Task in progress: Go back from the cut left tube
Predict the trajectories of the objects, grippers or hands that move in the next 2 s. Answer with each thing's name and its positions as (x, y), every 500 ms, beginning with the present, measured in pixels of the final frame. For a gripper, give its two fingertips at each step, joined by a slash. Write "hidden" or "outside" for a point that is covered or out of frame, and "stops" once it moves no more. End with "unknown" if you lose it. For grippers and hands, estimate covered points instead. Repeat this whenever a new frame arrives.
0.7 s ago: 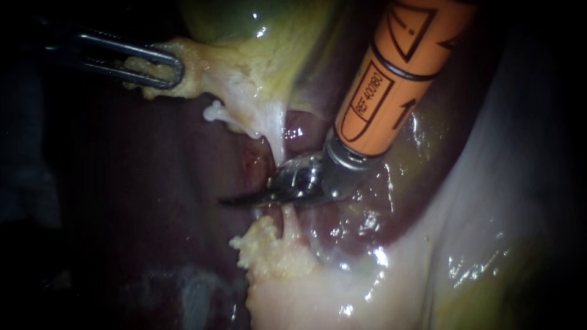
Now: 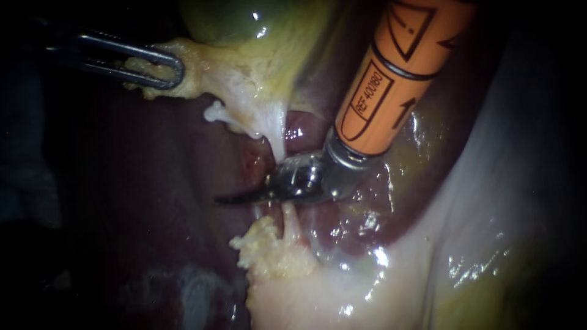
right gripper: (214, 200)/(214, 202) (229, 190)/(230, 212) (244, 179)/(246, 223) (306, 167)/(308, 223) (358, 155)/(361, 214)

